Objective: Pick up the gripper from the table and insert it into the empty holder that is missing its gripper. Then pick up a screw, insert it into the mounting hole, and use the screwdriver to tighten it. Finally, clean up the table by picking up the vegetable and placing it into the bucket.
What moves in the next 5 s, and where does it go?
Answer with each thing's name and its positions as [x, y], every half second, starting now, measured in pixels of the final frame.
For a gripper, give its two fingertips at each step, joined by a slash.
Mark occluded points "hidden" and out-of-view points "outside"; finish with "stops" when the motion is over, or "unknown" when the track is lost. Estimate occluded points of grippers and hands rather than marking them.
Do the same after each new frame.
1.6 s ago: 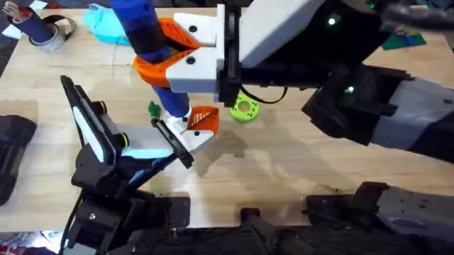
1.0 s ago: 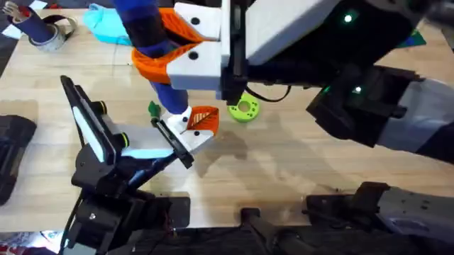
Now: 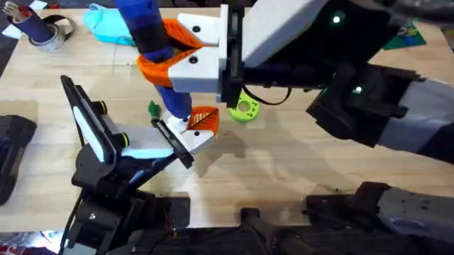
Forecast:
blue electric screwdriver: [157, 52] [157, 50] [157, 48] [156, 44] [158, 51] [156, 53] [153, 46] [193, 41] [264, 41] [280, 54] [283, 71]
robot's right gripper: [151, 52]/[152, 51] [151, 51]/[151, 50] [149, 45]/[149, 44] [149, 44]/[149, 43] [151, 48]/[151, 46] [151, 52]/[151, 51] [146, 51]/[146, 50] [172, 33]/[172, 31] [265, 34]/[265, 33] [291, 49]/[292, 48] [282, 86]/[283, 81]

